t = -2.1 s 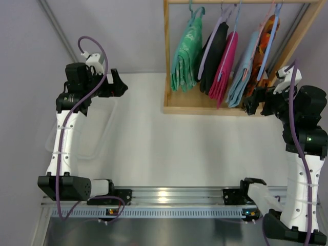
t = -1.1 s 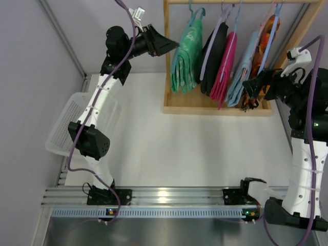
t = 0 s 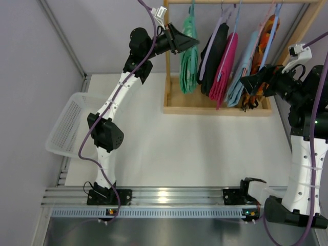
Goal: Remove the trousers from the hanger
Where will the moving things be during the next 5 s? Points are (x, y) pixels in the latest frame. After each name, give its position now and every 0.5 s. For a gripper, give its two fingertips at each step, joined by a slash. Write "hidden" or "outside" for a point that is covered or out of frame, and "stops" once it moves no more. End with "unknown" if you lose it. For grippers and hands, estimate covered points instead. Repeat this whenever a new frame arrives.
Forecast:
green patterned trousers: (189, 57) (187, 54) (187, 51) (186, 67) (180, 77) (177, 75) (178, 81) (179, 90) (184, 93) stops
teal hanger: (193, 37) (192, 35) (192, 33) (190, 52) (183, 66) (181, 65) (181, 72) (183, 79) (186, 81) (188, 82) (190, 83)
robot's left gripper: (197, 40)/(198, 40) (197, 38)/(198, 38) (197, 37)/(198, 39) (193, 65)/(194, 67) (187, 80)/(189, 83) (188, 84)/(190, 87) (182, 79)/(189, 91) (153, 88)/(166, 107) (170, 100)/(180, 119) (170, 96)/(180, 109) (173, 97)/(174, 97)
robot's right gripper: (242, 78)/(260, 75) (238, 72)/(254, 69) (236, 68)/(250, 65) (234, 54)/(242, 56) (194, 60)/(197, 63) (173, 66)/(175, 68) (173, 68)/(173, 69) (175, 74)/(175, 74) (178, 73)/(178, 73) (180, 74)/(180, 75) (182, 77)/(182, 77)

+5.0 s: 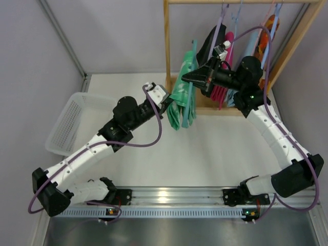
green patterned trousers: (182, 93) (180, 88) (170, 72) (130, 62) (54, 93) (45, 131) (67, 129) (89, 122) (93, 120) stops
teal hanger: (190, 84) (191, 89) (193, 98) (191, 100) (188, 100) (187, 95) (187, 91) (188, 84) (189, 71) (188, 67) (186, 63)
robot's left gripper: (173, 96)/(174, 96) (166, 70)/(167, 70) (153, 42)/(154, 42) (110, 26)/(111, 26) (28, 70)/(29, 69) (27, 107)/(28, 107) (55, 101)/(56, 101) (66, 100)/(86, 97) (110, 71)/(128, 82) (168, 74)/(179, 85) (184, 83)/(192, 89)
robot's right gripper: (182, 77)/(182, 78) (185, 85)/(185, 85) (187, 95)/(187, 95) (185, 101)/(185, 101) (182, 100)/(182, 101) (181, 98)/(181, 98) (180, 93)/(180, 93) (181, 89)/(181, 89) (182, 68)/(182, 68) (180, 64)/(180, 64) (179, 64)/(179, 64)

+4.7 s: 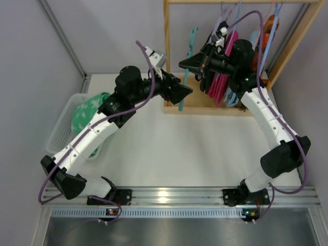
teal hanger: (188, 67) (186, 60) (180, 56) (179, 45) (179, 34) (176, 33) (177, 34) (178, 33) (176, 31) stops
robot's left gripper: (180, 80)/(192, 90) (186, 85)/(187, 85) (183, 81)/(184, 82) (181, 56)/(181, 56) (183, 42)/(184, 42) (182, 48)/(183, 47) (167, 55)/(177, 53) (183, 39)/(194, 45) (202, 46)/(214, 52) (208, 56)/(217, 60) (216, 55)/(217, 56)
robot's right gripper: (179, 64)/(179, 65) (179, 63)/(179, 64) (182, 57)/(184, 67) (201, 52)/(203, 61) (213, 51)/(215, 58) (213, 53)/(216, 60) (215, 51)/(218, 59) (220, 48)/(223, 56) (227, 48)/(231, 56) (229, 49)/(232, 58) (234, 52)/(237, 60)

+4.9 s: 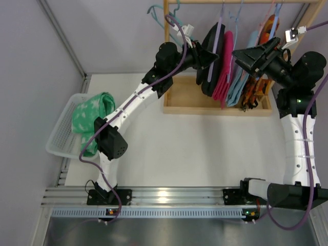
black trousers: (211, 59) (212, 57) (211, 57) (210, 58) (210, 56) (207, 55) (201, 62) (202, 76) (204, 82) (199, 82) (197, 93)
lilac hanger: (217, 39) (219, 39) (219, 39) (219, 38) (219, 35) (216, 34) (212, 38) (212, 52) (210, 59) (207, 62) (206, 71)
robot's left gripper: (215, 56)/(217, 56) (218, 56)/(220, 56) (221, 54)/(222, 54) (222, 49)/(222, 49) (223, 45)/(223, 45) (222, 39)/(223, 39) (215, 44)/(216, 44) (215, 64)/(216, 64) (214, 75)/(214, 75) (195, 77)/(199, 81) (169, 90)/(180, 103)
robot's right gripper: (233, 52)/(236, 60) (234, 53)/(237, 61) (235, 54)/(238, 62) (235, 54)/(236, 62) (235, 53)/(236, 60) (236, 52)/(236, 59) (234, 46)/(233, 55) (220, 40)/(218, 47) (203, 50)/(203, 52) (198, 56)/(198, 57) (196, 65)/(196, 65)

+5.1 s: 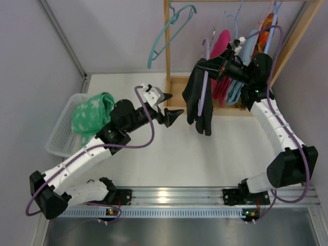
black trousers: (198, 96) (194, 101) (195, 101) (195, 99) (193, 97) (191, 97) (192, 98) (192, 97) (193, 97) (194, 98) (198, 101)
lilac hanger: (205, 74) (204, 79) (204, 79) (204, 78) (203, 77) (203, 78) (203, 78) (203, 78) (204, 78) stops
robot's left gripper: (173, 95)/(183, 110) (186, 100)/(195, 116) (186, 96)/(196, 112) (189, 93)/(197, 104) (185, 89)/(193, 101) (181, 86)/(191, 102) (182, 86)/(192, 104) (182, 85)/(192, 104) (182, 85)/(192, 105) (182, 86)/(191, 105) (189, 88)/(196, 103)
robot's right gripper: (196, 64)/(196, 65) (197, 69)/(197, 69) (197, 70)/(196, 70) (196, 70)/(196, 70) (196, 69)/(196, 69) (196, 69)/(196, 69) (196, 70)/(196, 70) stops

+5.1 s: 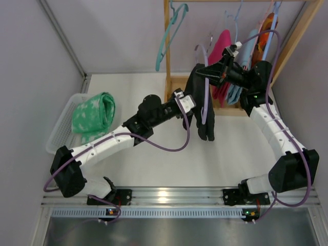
teal hanger: (172, 32) (172, 32) (172, 32) (172, 32) (172, 32) (173, 33) (177, 33) (180, 31) (181, 31) (178, 32) (176, 33)
black trousers: (199, 101) (194, 99) (193, 93) (168, 61) (102, 60) (56, 104) (62, 130) (84, 121) (85, 119) stops
lilac hanger: (204, 81) (203, 83) (204, 93) (204, 98) (202, 103) (200, 103) (201, 100) (203, 98) (208, 99) (215, 106) (217, 84)
robot's left gripper: (191, 92)/(196, 102) (191, 91)/(191, 91) (184, 72)/(184, 73) (163, 33)/(164, 33) (82, 13)/(82, 13) outside (27, 118)/(27, 118) (63, 100)/(64, 100) (73, 100)/(93, 99) (79, 78)/(100, 79) (89, 72)/(110, 76)
robot's right gripper: (195, 72)/(195, 72) (196, 75)/(196, 75) (198, 86)/(198, 86) (198, 90)/(198, 90) (196, 97)/(196, 97) (193, 99)/(193, 99) (192, 97)/(192, 97) (195, 96)/(195, 97) (198, 98)/(198, 98) (206, 102)/(206, 103) (208, 65)/(208, 65)

